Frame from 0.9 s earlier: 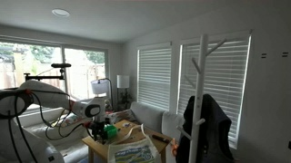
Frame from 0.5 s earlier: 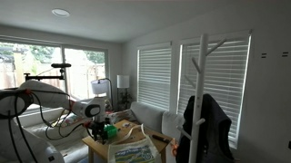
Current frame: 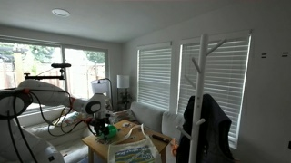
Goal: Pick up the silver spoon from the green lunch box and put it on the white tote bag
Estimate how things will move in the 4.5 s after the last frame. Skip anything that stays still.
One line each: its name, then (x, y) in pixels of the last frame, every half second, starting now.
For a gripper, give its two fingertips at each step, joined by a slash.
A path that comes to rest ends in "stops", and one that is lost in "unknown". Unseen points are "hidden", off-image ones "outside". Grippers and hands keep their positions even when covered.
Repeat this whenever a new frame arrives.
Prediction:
silver spoon: hidden (105, 133) (105, 133) (105, 133) (105, 131) (109, 126) (114, 130) (121, 133) (129, 133) (137, 134)
gripper: (106, 139)/(99, 136) (107, 131)/(100, 127) (105, 134)/(100, 130) (103, 134)/(102, 133) (103, 133)/(102, 132) (104, 124)/(103, 124) (115, 132)/(115, 132) (120, 135)/(120, 134) (136, 130)/(136, 129) (138, 130)/(138, 130)

